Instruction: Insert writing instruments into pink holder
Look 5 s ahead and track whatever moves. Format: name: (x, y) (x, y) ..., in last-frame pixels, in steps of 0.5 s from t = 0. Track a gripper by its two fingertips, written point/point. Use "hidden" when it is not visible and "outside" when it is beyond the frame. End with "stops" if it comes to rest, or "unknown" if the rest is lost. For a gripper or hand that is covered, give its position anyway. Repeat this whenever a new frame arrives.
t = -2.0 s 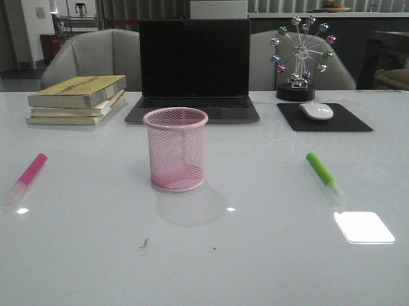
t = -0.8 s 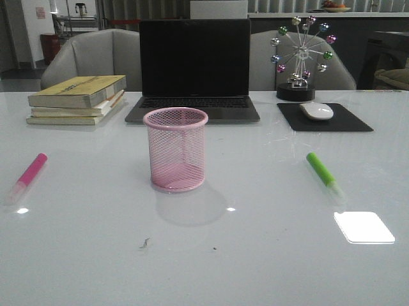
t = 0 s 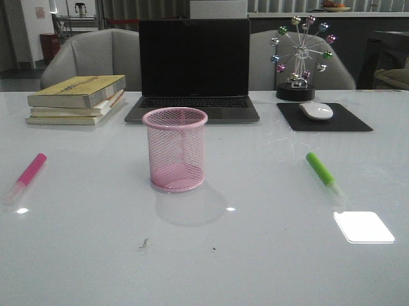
green highlighter pen: (327, 177) (327, 177) (327, 177) (327, 177) (327, 177) (327, 177) (327, 177) (327, 177) (327, 177) (327, 177) (321, 163)
robot's right gripper: outside outside outside outside outside (368, 90)/(400, 93) (307, 136)/(333, 138) (311, 166)/(336, 165) (309, 162)/(334, 162) (309, 167)/(334, 166) (311, 176)/(327, 176)

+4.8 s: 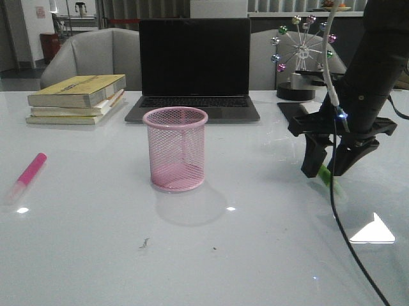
green highlighter pen: (327, 177) (311, 139) (286, 103) (219, 74) (176, 72) (169, 113) (172, 138) (179, 137) stops
robot's left gripper: outside outside outside outside outside outside outside outside outside outside outside/(4, 54)
robot's right gripper: (308, 176)/(332, 176) (308, 174)/(323, 174) (273, 75)/(288, 76) (184, 19)/(202, 19) (168, 77)/(184, 76) (168, 81)/(186, 79) (161, 57)/(193, 52) outside outside outside outside

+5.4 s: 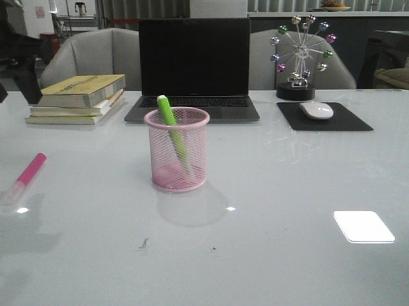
pink highlighter pen: (26, 177) (26, 177) (26, 177) (23, 176) (19, 175) (44, 114) (97, 42) (159, 20) (175, 59) (178, 79) (181, 134)
robot's left gripper: (6, 100)/(34, 100) (10, 150)/(38, 150) (16, 161)/(43, 161) (18, 171)/(45, 170) (23, 174)/(42, 174) (45, 143)/(57, 143) (106, 6)/(117, 5) outside (177, 54)/(190, 53) (180, 63)/(192, 62) (175, 57)/(198, 55)

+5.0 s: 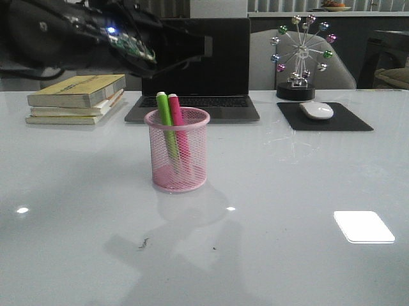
robot's left gripper: (175, 54)/(199, 52) outside outside outside outside stops

